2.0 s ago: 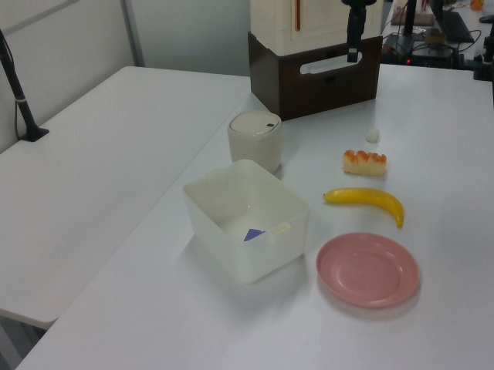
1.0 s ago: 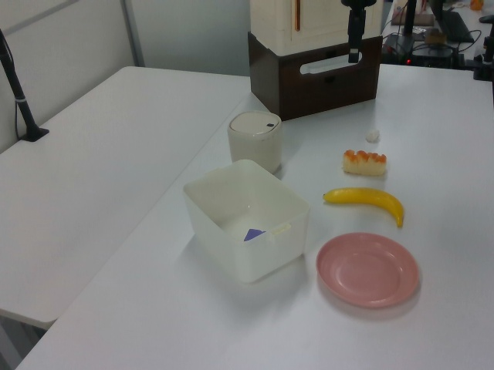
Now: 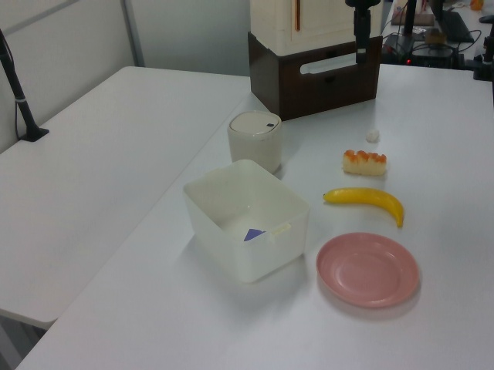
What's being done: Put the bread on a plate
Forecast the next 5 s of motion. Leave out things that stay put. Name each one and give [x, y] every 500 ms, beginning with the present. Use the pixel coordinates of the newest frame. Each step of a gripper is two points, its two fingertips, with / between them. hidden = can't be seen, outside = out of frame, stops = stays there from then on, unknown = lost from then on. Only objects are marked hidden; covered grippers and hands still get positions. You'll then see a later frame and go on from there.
gripper: [360, 47]/[360, 62] [360, 46]/[359, 62] [359, 50]/[358, 65] [365, 63]/[365, 79] [371, 82]/[369, 97] [378, 109]/[376, 125] [375, 131]/[372, 147] [376, 149]/[373, 165] [373, 159]/[370, 174] [371, 162]/[370, 171] [369, 157]/[368, 165]

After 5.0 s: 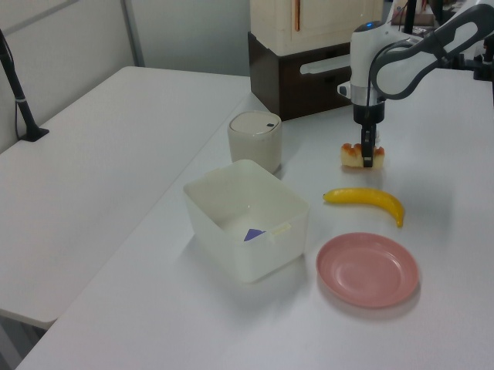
toasted bread roll: [362, 156] [352, 147] [347, 151] [355, 188] [367, 221] [373, 241] [376, 257] stops
gripper: [370, 158]/[368, 166] [358, 149]/[358, 157] [352, 153]/[354, 162] [359, 186]/[365, 196] [370, 218]/[379, 229] [374, 231]/[388, 247] [367, 219]/[387, 241] [350, 151]/[360, 169] [350, 102]/[350, 116] [358, 76]/[351, 91] [361, 53]/[351, 67]

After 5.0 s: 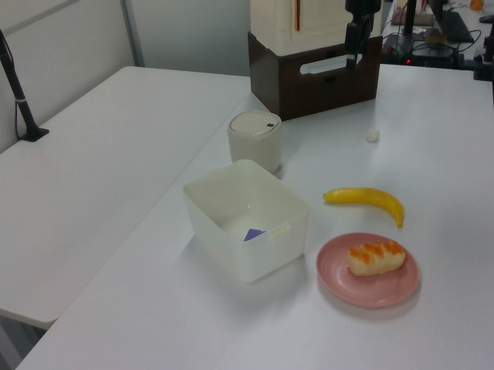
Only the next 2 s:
gripper: [361, 54]/[351, 68] [364, 45]/[349, 58] [364, 41]/[349, 53] [362, 42]/[348, 55] [360, 45]/[348, 58]

